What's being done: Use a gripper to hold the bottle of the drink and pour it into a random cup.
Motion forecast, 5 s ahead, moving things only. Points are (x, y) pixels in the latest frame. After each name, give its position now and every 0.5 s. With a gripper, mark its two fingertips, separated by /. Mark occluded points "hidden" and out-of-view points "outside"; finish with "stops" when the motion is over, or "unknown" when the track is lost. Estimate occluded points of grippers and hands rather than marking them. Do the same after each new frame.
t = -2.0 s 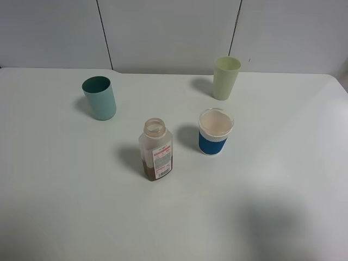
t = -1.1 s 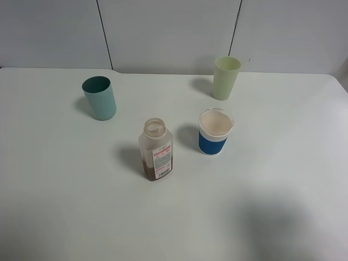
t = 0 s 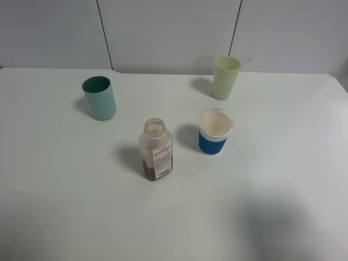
black two-finger gripper: outside outside outside outside outside outside outside (30, 163)/(24, 157) (55, 159)/(49, 152) (75, 164)/(68, 157) (95, 169)/(85, 161)

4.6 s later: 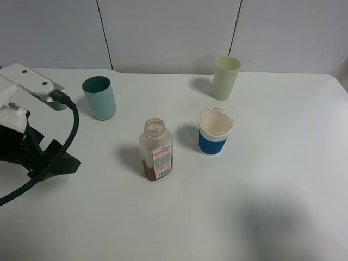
black two-finger gripper: (79, 165)/(72, 158) (99, 170)/(89, 162) (118, 175)/(106, 166) (136, 177)/(116, 157) (151, 175)/(123, 147) (156, 173)/(127, 143) (157, 172)/(128, 142) (158, 175)/(131, 140) (164, 173)/(140, 135) (168, 174)/(144, 134) (168, 176)/(145, 136)

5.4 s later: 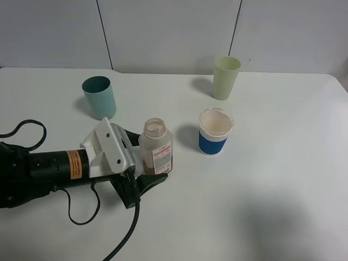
clear plastic bottle with brown drink: (156, 150) (156, 150) (156, 150) (156, 149) (156, 147) (153, 146) (136, 133) (122, 124) (106, 117) (86, 111) (59, 99)
black two-finger gripper: (167, 175)/(145, 137) (167, 167)/(147, 132) (171, 160)/(149, 124) (168, 155)/(150, 128) (165, 151)/(150, 134) (162, 150)/(147, 133) (145, 133)/(129, 121) (129, 121)/(112, 112) (114, 112)/(97, 105) (98, 110)/(79, 99) (72, 97)/(54, 87)

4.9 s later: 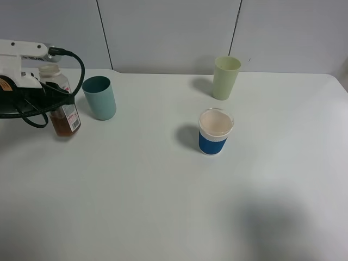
clear plastic bottle with brown drink: (61, 101) (55, 92) (53, 84) (37, 80) (31, 74) (41, 67) (50, 73) hidden hidden hidden hidden
black two-finger gripper: (74, 99)/(55, 89) (67, 90)/(49, 81) (61, 78)/(44, 73) (53, 76)/(35, 67) (57, 77)/(39, 61) (74, 77)/(55, 57) (84, 91)/(70, 69) (94, 100)/(82, 76) (93, 102)/(83, 76) (87, 103)/(80, 76) (83, 106)/(78, 76)

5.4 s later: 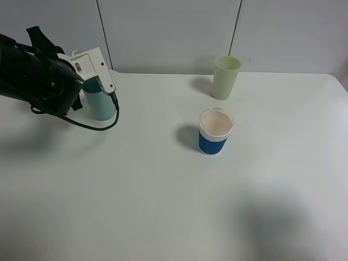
clear plastic bottle with brown drink: (54, 72) (52, 68) (49, 59) (49, 58) stops
black two-finger gripper: (80, 108)/(76, 76) (75, 105)/(72, 71) (73, 99)/(71, 64) (71, 99)/(71, 63) (70, 99)/(71, 63) (69, 99)/(71, 62) (68, 99)/(71, 62) stops

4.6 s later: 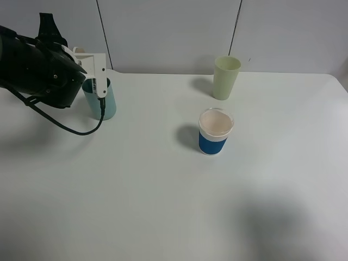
black two-finger gripper: (66, 98)/(71, 61) (66, 98)/(71, 61) (65, 98)/(71, 61) (63, 98)/(71, 61) (61, 97)/(70, 60) (60, 96)/(69, 59) stops

